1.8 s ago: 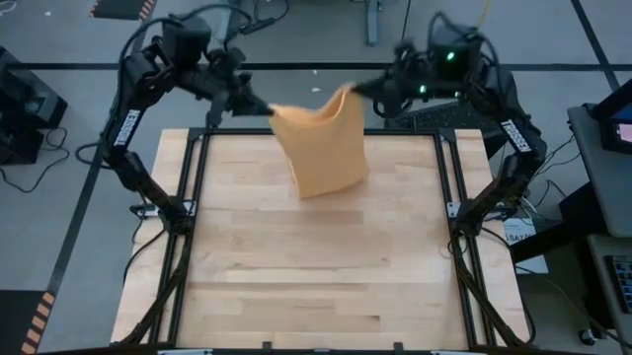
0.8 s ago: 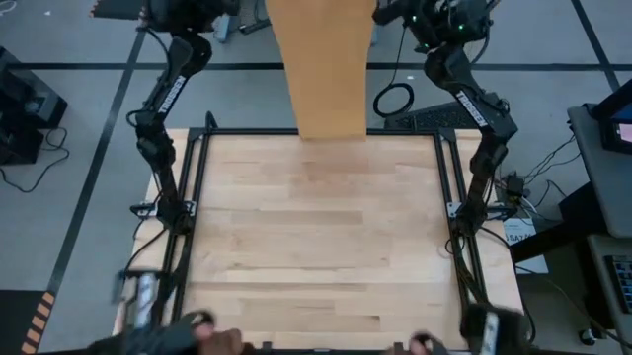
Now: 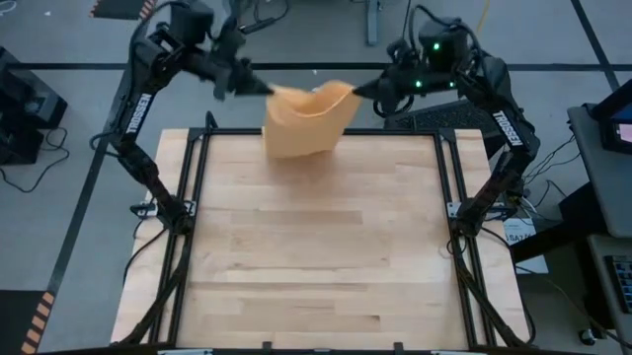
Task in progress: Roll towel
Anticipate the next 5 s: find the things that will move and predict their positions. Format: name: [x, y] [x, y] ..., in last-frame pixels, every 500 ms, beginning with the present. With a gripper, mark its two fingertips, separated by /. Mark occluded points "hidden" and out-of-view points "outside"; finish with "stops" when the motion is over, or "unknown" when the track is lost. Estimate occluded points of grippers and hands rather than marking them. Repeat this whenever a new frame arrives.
orange towel: [308, 120] [309, 151] [316, 171] [319, 189] [318, 203] [319, 212] stops
robot's left gripper: [273, 91]/[273, 91] [265, 153]/[265, 153] [277, 194]/[277, 194] [269, 238]/[269, 238] [278, 268]/[278, 269] [289, 292]/[289, 293] [288, 295]/[288, 295] [287, 299]/[287, 300] [285, 295]/[285, 295] [284, 287]/[284, 287] [287, 283]/[287, 283]
robot's right gripper: [354, 89]/[354, 89] [363, 154]/[363, 154] [373, 198]/[373, 198] [356, 257]/[356, 256] [353, 270]/[353, 270] [354, 283]/[354, 282] [354, 284]/[354, 284] [358, 292]/[358, 292] [356, 297]/[356, 297] stops

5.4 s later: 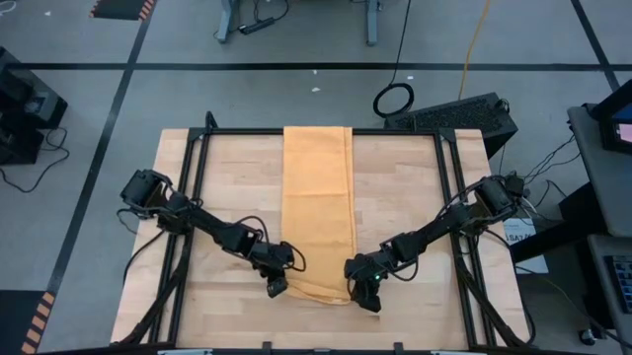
robot's left gripper: [286, 284]/[286, 286] [283, 289]/[284, 295] [284, 298]/[279, 316] [286, 299]/[278, 312] [283, 303]/[283, 304] [278, 314]/[276, 318] [285, 304]/[277, 316] [288, 302]/[286, 306] [290, 308]/[290, 309] [297, 301]/[297, 301] [295, 279]/[295, 279]
robot's right gripper: [352, 298]/[352, 298] [353, 299]/[353, 299] [352, 299]/[352, 299] [352, 299]/[352, 299] [352, 299]/[352, 299] [352, 299]/[352, 299] [352, 299]/[352, 299] [352, 299]/[352, 299] [355, 311]/[355, 311] [355, 312]/[355, 312] [354, 303]/[354, 297]

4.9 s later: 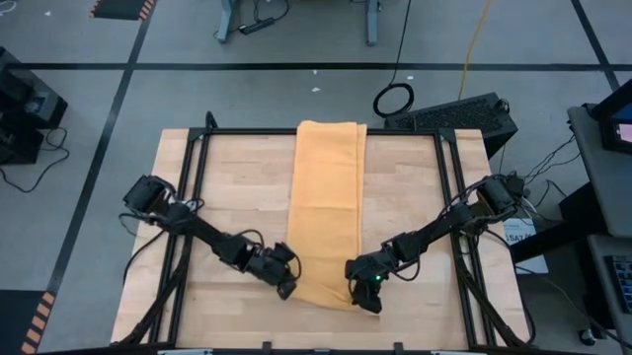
robot's left gripper: [295, 279]/[295, 279] [295, 279]/[295, 280] [295, 280]/[295, 280] [295, 279]/[295, 280] [291, 296]/[291, 297] [286, 311]/[286, 311] [287, 297]/[287, 297] [288, 293]/[289, 294] [290, 289]/[290, 290] [293, 284]/[293, 285] [294, 282]/[295, 283]
robot's right gripper: [353, 304]/[353, 298] [360, 300]/[359, 292] [358, 312]/[357, 295] [355, 309]/[355, 303] [357, 322]/[356, 322] [357, 321]/[356, 321] [357, 308]/[357, 308] [358, 304]/[358, 299] [363, 298]/[365, 289] [355, 310]/[355, 296] [353, 315]/[354, 296]

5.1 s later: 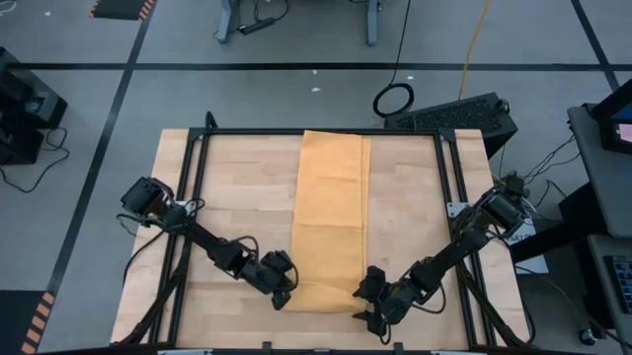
orange towel: [330, 223] [329, 224] [329, 224] [329, 224] [329, 224] [329, 227] [327, 233] [326, 238] stops
robot's left gripper: [295, 286]/[295, 287] [291, 301]/[291, 303] [288, 306]/[286, 321] [294, 298]/[287, 320] [297, 295]/[292, 317] [297, 303]/[295, 310] [298, 314]/[298, 315] [300, 318]/[300, 319] stops
robot's right gripper: [353, 316]/[354, 296] [354, 317]/[354, 297] [355, 317]/[354, 297] [355, 318]/[354, 298] [356, 319]/[354, 298] [354, 315]/[353, 294] [359, 325]/[356, 303] [357, 330]/[354, 307] [358, 331]/[355, 308] [358, 332]/[355, 309] [357, 327]/[354, 305]

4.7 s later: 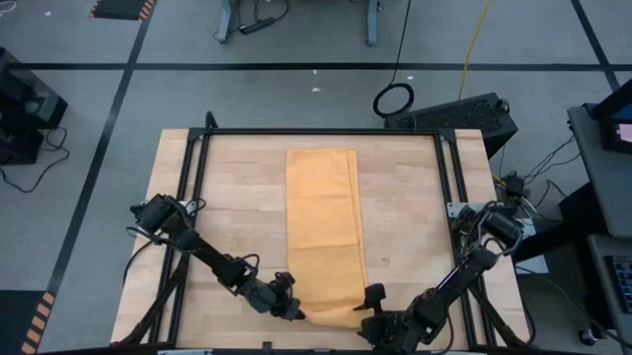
orange towel: [326, 239] [326, 238] [326, 238] [326, 238] [325, 238] [325, 238] [321, 237] [318, 236] [318, 232] stops
robot's left gripper: [303, 318]/[303, 319] [303, 319]/[304, 319] [303, 319]/[303, 319] [302, 318]/[303, 319] [303, 317]/[304, 317] [298, 321]/[299, 323] [281, 325]/[284, 338] [296, 302]/[293, 321] [296, 298]/[295, 323] [293, 299]/[293, 316] [290, 312]/[290, 312]
robot's right gripper: [358, 331]/[354, 309] [354, 325]/[353, 303] [355, 326]/[355, 304] [357, 326]/[357, 299] [356, 323]/[356, 308] [357, 321]/[357, 320] [352, 321]/[352, 321] [344, 307]/[344, 307] [341, 301]/[341, 301] [340, 299]/[340, 299] [342, 307]/[342, 304]

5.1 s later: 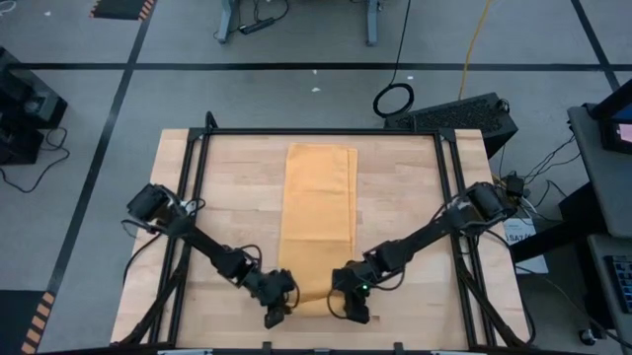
robot's left gripper: [289, 313]/[289, 313] [291, 303]/[291, 303] [291, 298]/[291, 298] [290, 298]/[291, 298] [290, 298]/[290, 298] [291, 297]/[291, 298] [282, 302]/[286, 309] [274, 305]/[271, 320] [289, 298]/[285, 327] [289, 292]/[286, 320] [288, 294]/[287, 308]
robot's right gripper: [345, 310]/[345, 305] [355, 323]/[356, 306] [344, 316]/[344, 296] [339, 314]/[339, 294] [339, 315]/[340, 295] [339, 311]/[342, 290] [339, 303]/[340, 293] stops

